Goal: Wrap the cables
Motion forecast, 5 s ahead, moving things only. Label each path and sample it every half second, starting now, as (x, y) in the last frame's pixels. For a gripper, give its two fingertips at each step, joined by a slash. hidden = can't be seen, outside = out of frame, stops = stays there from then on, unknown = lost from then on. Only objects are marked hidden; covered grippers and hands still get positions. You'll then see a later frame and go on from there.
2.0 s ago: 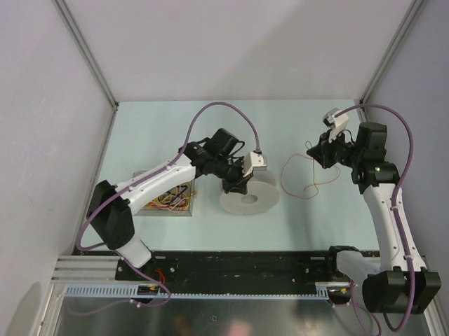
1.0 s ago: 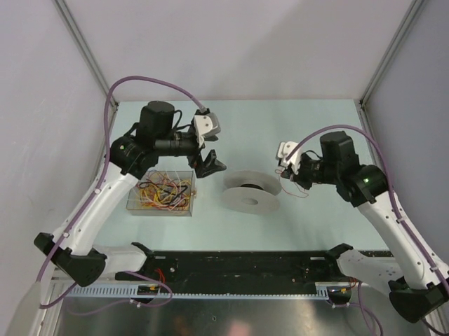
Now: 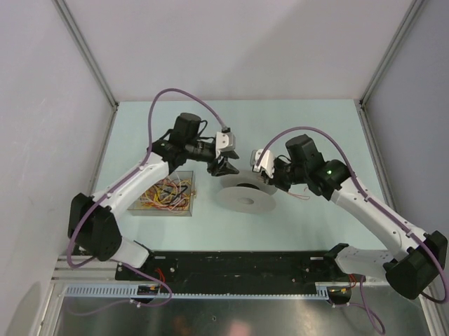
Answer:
robot's left gripper: (239, 159)/(239, 173) (245, 172)/(245, 178) (245, 171)/(244, 180) (247, 170)/(246, 179) (250, 172)/(249, 180) (250, 172)/(249, 179) (249, 175)/(249, 177) (249, 174)/(249, 174) stops
robot's right gripper: (264, 181)/(264, 181) (259, 181)/(259, 181) (253, 179)/(253, 179) (252, 178)/(252, 178) (252, 176)/(252, 176) (251, 178)/(251, 178) (250, 178)/(250, 178) (255, 184)/(258, 175) (257, 184)/(266, 165) (251, 182)/(254, 173) (251, 178)/(251, 177)

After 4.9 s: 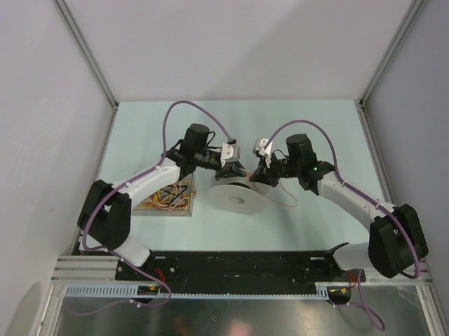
white plastic spool: (239, 190) (238, 190) (238, 189) (240, 187) (240, 169) (240, 151) (242, 143) (239, 130) (231, 109) (229, 113) (230, 126)
thin red cable: (289, 188) (288, 189) (288, 189) (288, 187) (286, 173) (283, 160) (280, 160) (275, 153) (264, 152) (248, 153) (241, 150)
robot's left gripper: (247, 173)/(247, 176) (247, 164)/(247, 179) (249, 172)/(249, 176) (249, 175)/(249, 175) (246, 168)/(246, 168) (244, 132)/(244, 132) (244, 120)/(244, 120) (240, 109)/(240, 109) (216, 82)/(216, 82) (213, 95)/(213, 95) (216, 106)/(216, 106)
robot's right gripper: (251, 178)/(251, 177) (250, 177)/(250, 177) (250, 177)/(250, 176) (252, 180)/(256, 168) (274, 170)/(287, 151) (285, 178)/(295, 157) (278, 180)/(286, 158) (271, 163)/(272, 160) (263, 165)/(263, 165) (248, 167)/(248, 167) (250, 144)/(250, 144)

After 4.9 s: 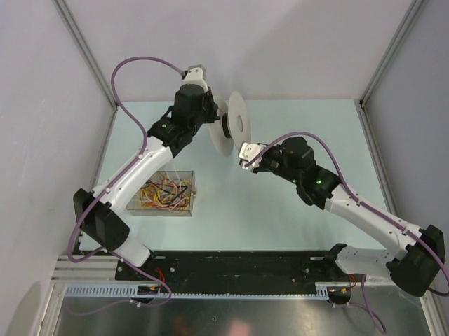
white plastic spool: (230, 124) (231, 142) (239, 152) (243, 129) (235, 94) (220, 69) (220, 71) (231, 82) (233, 86) stops
thin red cable: (241, 150) (245, 141) (262, 147) (263, 131) (236, 123) (217, 107) (224, 105) (228, 125) (234, 120) (234, 121) (233, 124)
robot's left gripper: (215, 105)/(215, 105) (221, 122)/(221, 122) (237, 136)/(237, 136) (235, 111)/(235, 111) (222, 66)/(222, 66) (198, 51)/(198, 51) (192, 50)/(192, 50) (207, 58)/(207, 58) (210, 64)/(210, 64) stops
robot's right gripper: (250, 147)/(250, 147) (250, 121)/(251, 120) (275, 100)/(275, 100) (284, 112)/(290, 106) (274, 138)/(290, 120) (269, 149)/(283, 133) (248, 154)/(260, 140) (227, 171)/(235, 158) (232, 164)/(240, 153) (237, 162)/(247, 151) (233, 166)/(239, 158)

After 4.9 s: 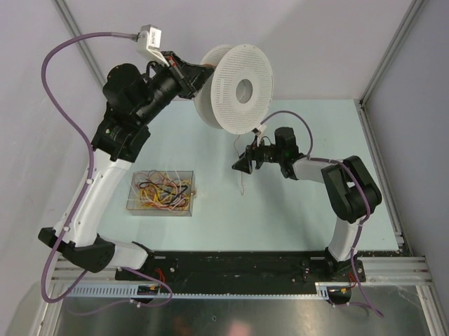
white plastic spool: (234, 89) (215, 82) (204, 92) (207, 120) (215, 141) (225, 148) (239, 142) (236, 122) (235, 115) (235, 108) (235, 97)
thin red cable: (234, 124) (230, 126) (219, 139) (219, 140) (229, 137) (239, 129) (254, 124) (250, 119) (243, 115) (244, 109) (243, 102)
robot's left gripper: (211, 66)/(211, 66) (196, 65)/(196, 65) (188, 76)/(188, 76) (198, 103)/(198, 103) (210, 123)/(210, 123) (223, 131)/(223, 131) (232, 127)/(232, 127) (221, 102)/(221, 102) (221, 93)/(221, 93) (218, 84)/(218, 84) (216, 74)/(216, 74)
robot's right gripper: (233, 166)/(239, 157) (243, 172)/(243, 172) (248, 188)/(248, 188) (255, 151)/(255, 151) (257, 114)/(257, 114) (275, 89)/(275, 89) (293, 89)/(293, 89) (288, 111)/(288, 111) (278, 133)/(284, 126) (281, 140)/(293, 124) (279, 148)/(294, 134)

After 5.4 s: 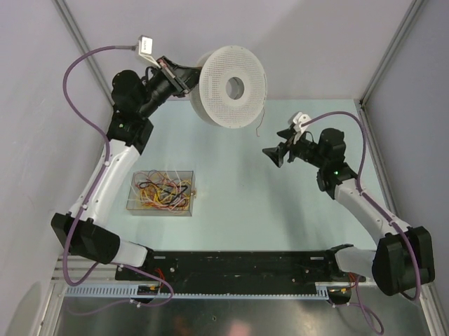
white plastic spool: (229, 87) (227, 85) (226, 84) (227, 85) (228, 85) (228, 85) (220, 92) (217, 111) (222, 135) (228, 150) (231, 157)
thin red cable: (237, 94) (236, 92) (234, 91) (235, 92) (236, 93) (236, 93) (229, 102) (223, 123) (225, 140) (229, 148) (233, 153)
robot's left gripper: (205, 69)/(205, 69) (200, 68)/(200, 68) (200, 69)/(200, 69) (201, 70)/(201, 70) (202, 70)/(202, 70) (202, 71)/(202, 71) (195, 76)/(195, 76) (201, 99)/(201, 99) (215, 120)/(215, 120) (225, 131)/(225, 131) (232, 144)/(232, 144)
robot's right gripper: (264, 149)/(277, 133) (254, 142)/(269, 126) (250, 139)/(264, 123) (251, 136)/(259, 126) (252, 135)/(254, 132) (251, 132)/(252, 132) (244, 148)/(244, 148) (241, 175)/(241, 175) (240, 153)/(240, 153) (242, 132)/(242, 132) (251, 138)/(251, 138)

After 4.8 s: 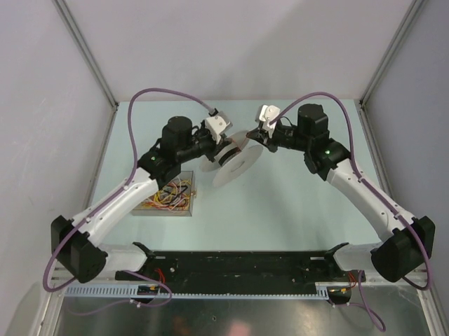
white plastic spool: (231, 157) (233, 157) (236, 157) (240, 159) (241, 160) (242, 160) (242, 151) (250, 135) (255, 122) (255, 112) (251, 110)
thin red cable: (232, 152) (234, 155) (237, 158) (241, 163) (242, 164) (243, 164) (244, 156) (251, 141) hidden hidden hidden
robot's left gripper: (231, 141)/(231, 141) (230, 145)/(230, 145) (232, 148)/(232, 148) (237, 154)/(237, 154) (239, 155)/(239, 155) (240, 158)/(240, 158) (243, 152)/(243, 152) (254, 138)/(254, 138) (262, 126)/(262, 126) (264, 119)/(264, 119) (257, 120)/(255, 130)
robot's right gripper: (248, 134)/(248, 134) (256, 146)/(256, 146) (256, 152)/(256, 152) (258, 155)/(258, 155) (259, 157)/(259, 157) (261, 160)/(261, 160) (261, 151)/(261, 151) (264, 137)/(264, 137) (265, 121)/(265, 121) (266, 112)/(266, 112) (264, 109)/(264, 109)

